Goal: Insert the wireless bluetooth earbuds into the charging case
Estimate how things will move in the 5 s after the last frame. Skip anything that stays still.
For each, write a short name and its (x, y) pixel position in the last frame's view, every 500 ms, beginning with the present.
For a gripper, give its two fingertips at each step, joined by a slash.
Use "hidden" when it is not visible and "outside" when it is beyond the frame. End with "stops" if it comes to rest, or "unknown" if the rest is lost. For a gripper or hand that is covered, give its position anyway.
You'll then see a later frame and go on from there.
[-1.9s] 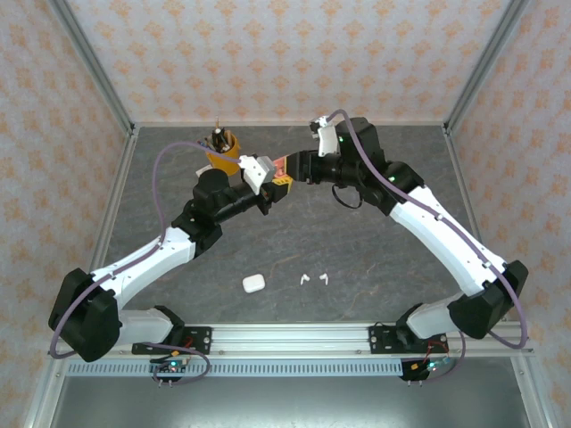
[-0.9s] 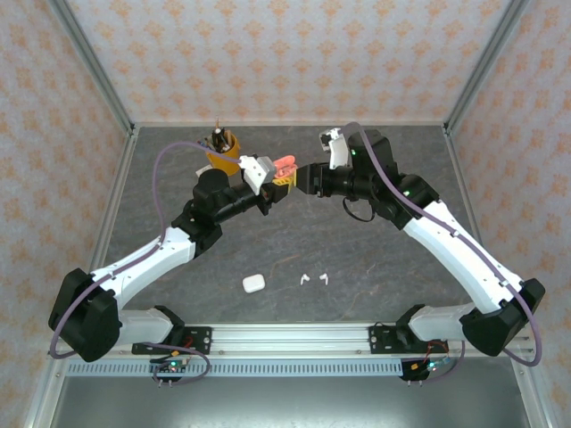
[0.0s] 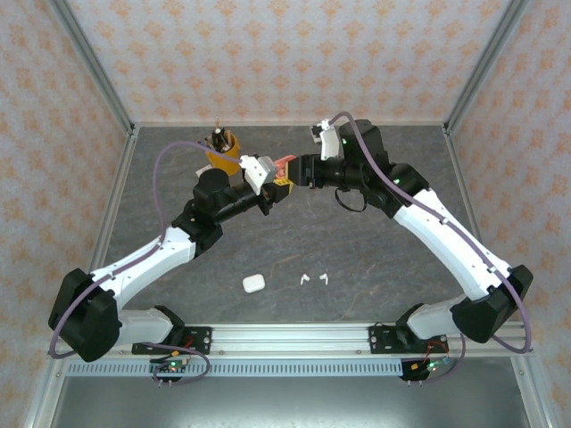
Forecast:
pink charging case: (285, 167) (285, 167) (287, 169) (290, 172) (295, 174) (305, 174) (323, 181) hidden hidden (304, 190) (304, 190)
robot's left gripper: (289, 172)/(293, 177) (289, 172)/(293, 177) (289, 172)/(294, 177) (292, 175)/(296, 181) (296, 178)/(300, 184) (302, 173)/(306, 179) (322, 185)/(326, 187) (322, 194)/(327, 195) (313, 195)/(323, 195) (294, 192)/(308, 193) (265, 177)/(285, 178)
robot's right gripper: (286, 169)/(296, 167) (287, 168)/(297, 167) (293, 165)/(303, 164) (292, 132)/(302, 133) (290, 158)/(299, 158) (335, 153)/(345, 155) (346, 182)/(355, 186) (346, 189)/(356, 194) (349, 184)/(362, 190) (349, 184)/(369, 193) (342, 198)/(364, 208)

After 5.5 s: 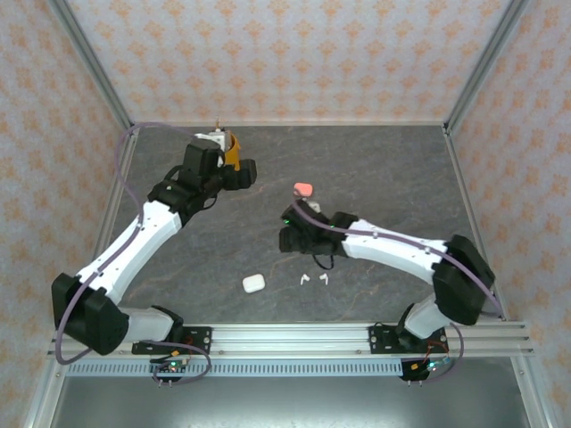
white charging case: (253, 284) hidden hidden hidden hidden hidden (295, 233) (297, 233) (298, 234) (300, 234) (303, 229)
robot's left gripper: (217, 167)/(250, 166) (163, 176)/(196, 160) (150, 187)/(181, 167) (158, 190)/(188, 170) (164, 190)/(193, 170) (168, 190)/(196, 170) (185, 194)/(213, 177) (206, 196)/(234, 182) (216, 195)/(244, 183) stops
robot's right gripper: (287, 241)/(311, 240) (247, 274)/(271, 267) (243, 283)/(267, 275) (244, 285)/(267, 278) (245, 285)/(266, 278) (256, 269)/(274, 264) (285, 234)/(302, 232) (293, 232)/(310, 231) (291, 233)/(313, 232) (292, 233)/(311, 233) (298, 230)/(315, 231)

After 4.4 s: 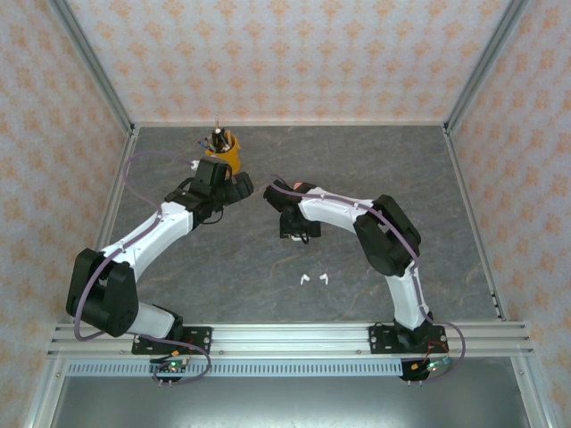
white charging case: (299, 235) (303, 230) (301, 215) (295, 193) (290, 175) (288, 174) (287, 174) (287, 173) (286, 170) (279, 163) (278, 165)
robot's left gripper: (216, 195)/(245, 183) (218, 193)/(246, 181) (230, 203)/(255, 195) (251, 196)/(271, 190) (268, 194)/(284, 189) (276, 183)/(291, 178) (281, 178)/(290, 175) (285, 176)/(290, 175) (287, 176)/(291, 175) (273, 163)/(277, 164) (276, 170)/(279, 171)
robot's right gripper: (291, 233)/(311, 232) (297, 233)/(314, 233) (306, 205)/(322, 210) (294, 174)/(308, 183) (286, 168)/(297, 179) (283, 168)/(294, 179) (282, 167)/(293, 179) (283, 168)/(293, 180) (303, 148)/(315, 167) (315, 164)/(328, 175) (290, 167)/(301, 173)

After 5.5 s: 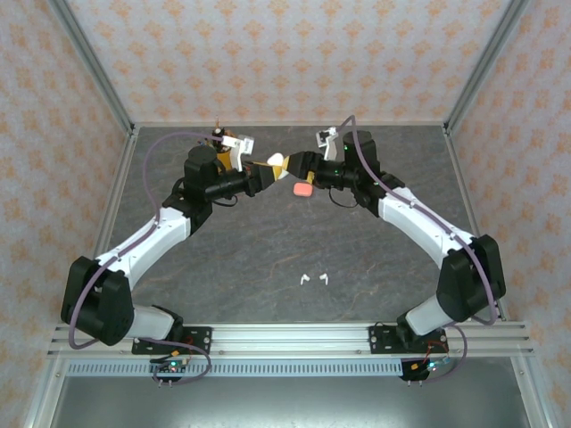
white charging case: (277, 166) (282, 170) (285, 169) (291, 169) (296, 170) (300, 168) (301, 165) (300, 165) (297, 171) (295, 175) (296, 178)
robot's left gripper: (277, 169)/(280, 170) (281, 174)/(284, 175) (284, 172)/(286, 174) (293, 171)/(295, 173) (297, 173)/(299, 175) (300, 175)/(302, 176) (299, 172)/(304, 176) (273, 150)/(290, 158) (276, 152)/(290, 159) (283, 169)/(290, 173) (291, 181)/(297, 183)
robot's right gripper: (283, 165)/(295, 171) (298, 157)/(309, 167) (306, 164)/(315, 170) (307, 174)/(314, 176) (308, 174)/(313, 176) (308, 174)/(311, 175) (310, 173)/(310, 173) (311, 162)/(312, 162) (309, 169)/(309, 169) (305, 176)/(306, 176) (304, 177)/(304, 177)

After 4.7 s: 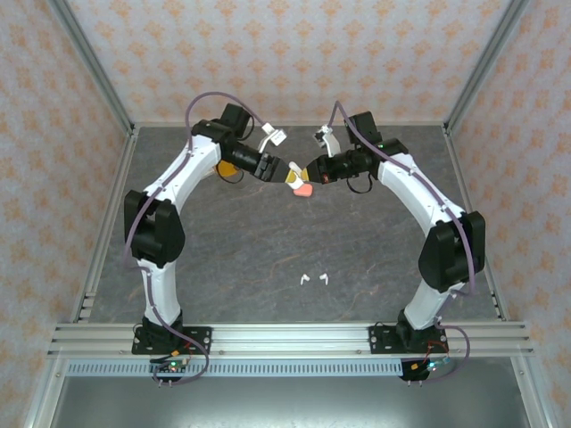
white charging case: (295, 177) (296, 179) (296, 181) (296, 183) (297, 183) (297, 183) (280, 171) (259, 156) (243, 150) (228, 156) (228, 156)
robot's left gripper: (287, 177)/(295, 179) (292, 181)/(297, 183) (292, 181)/(297, 183) (292, 185)/(296, 186) (295, 185)/(297, 186) (296, 186)/(297, 186) (286, 182)/(289, 183) (263, 161)/(268, 163) (244, 154)/(250, 154) (228, 159)/(235, 159) (228, 159)/(234, 159)
robot's right gripper: (304, 176)/(304, 176) (304, 177)/(304, 177) (305, 180)/(305, 180) (305, 182)/(305, 182) (305, 182)/(305, 182) (306, 182)/(306, 182) (319, 174)/(334, 173) (315, 234)/(332, 235) (301, 258)/(318, 260) (297, 276)/(313, 278) (297, 273)/(311, 276)

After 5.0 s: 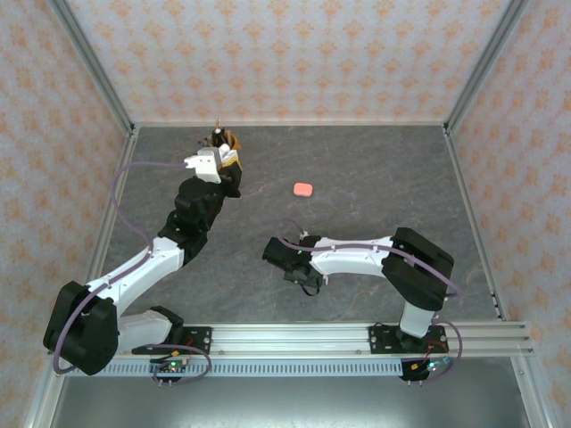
white charging case: (227, 156) (230, 157) (232, 157) (232, 158) (233, 158) (236, 158) (247, 161) (262, 164) (276, 160) stops
robot's left gripper: (228, 159)/(234, 159) (231, 159)/(237, 160) (232, 160)/(238, 160) (233, 160)/(240, 161) (233, 160)/(240, 161) (235, 160)/(241, 161) (250, 164)/(256, 166) (263, 170)/(268, 175) (278, 163)/(283, 169) (281, 160)/(286, 165) (286, 158)/(291, 164)
robot's right gripper: (296, 273)/(311, 276) (298, 273)/(311, 276) (299, 273)/(311, 277) (300, 274)/(311, 277) (303, 275)/(310, 277) (302, 266)/(309, 268) (316, 221)/(324, 223) (317, 157)/(326, 160) (299, 136)/(307, 137) (291, 139)/(299, 138) (283, 144)/(290, 143)

